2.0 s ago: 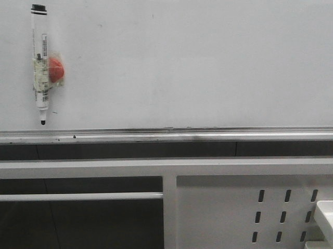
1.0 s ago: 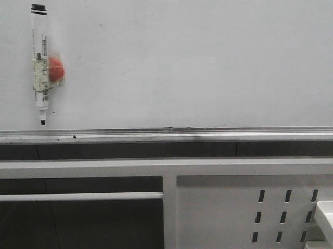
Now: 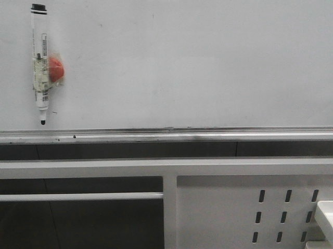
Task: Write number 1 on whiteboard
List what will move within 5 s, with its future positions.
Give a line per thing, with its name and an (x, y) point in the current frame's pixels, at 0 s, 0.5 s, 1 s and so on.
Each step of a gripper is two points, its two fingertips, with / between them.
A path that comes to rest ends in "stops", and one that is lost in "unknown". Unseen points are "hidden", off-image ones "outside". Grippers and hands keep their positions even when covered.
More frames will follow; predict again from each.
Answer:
white marker with taped red magnet: (43, 64) (43, 64) (43, 64) (43, 64) (43, 64) (43, 64) (43, 64) (72, 75) (108, 90) (144, 104) (158, 97)
robot's left gripper: outside outside outside outside/(12, 87) (30, 124)/(50, 127) (43, 109)/(64, 111) (51, 104)/(58, 105) (81, 107)/(86, 109) (115, 139)/(118, 145) (119, 133)/(121, 142) (131, 121)/(133, 129)
robot's right gripper: outside outside outside outside outside outside outside outside outside (210, 14)/(233, 2) (182, 37)/(207, 22)

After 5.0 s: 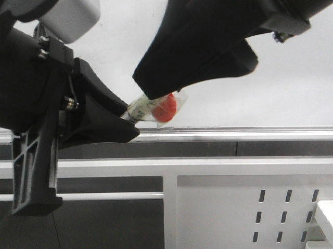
white marker with taped red magnet: (158, 97) (159, 92) (158, 90) (163, 72) (190, 31) (217, 12) (231, 0) (226, 0) (221, 0) (211, 43) (204, 61)
robot's left gripper: (131, 121)/(133, 129) (134, 118)/(135, 126) (132, 115)/(134, 125) (92, 48)/(107, 71) outside stops
robot's right gripper: (182, 37)/(207, 22) (191, 36)/(202, 29) (194, 33)/(200, 29) (196, 13)/(202, 10) outside outside outside outside outside (258, 13)/(265, 11) (239, 14)/(246, 12)

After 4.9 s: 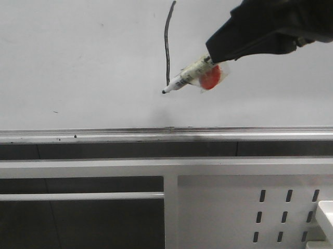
white marker with taped red magnet: (207, 64) (191, 49) (127, 46) (123, 45) (118, 40) (113, 36) (57, 16) (30, 19) (15, 12) (25, 23) (39, 32)
robot's left gripper: outside outside (27, 64)/(37, 88) (89, 78)/(102, 101) (100, 85)/(105, 94) (100, 85)/(104, 92) (52, 70)/(58, 71) (34, 64)/(41, 63) (25, 54)/(33, 53) (23, 68)/(30, 66) (52, 70)/(60, 69)
robot's right gripper: (246, 20)/(253, 18) outside outside outside outside outside outside outside outside outside outside

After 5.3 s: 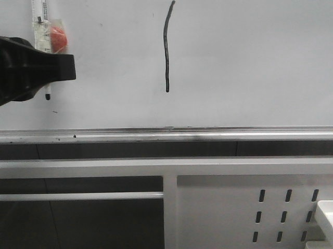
robot's left gripper: (47, 68)/(55, 67) (48, 68)/(56, 68) (34, 53)/(58, 51) (41, 64)/(68, 64) outside outside outside outside stops

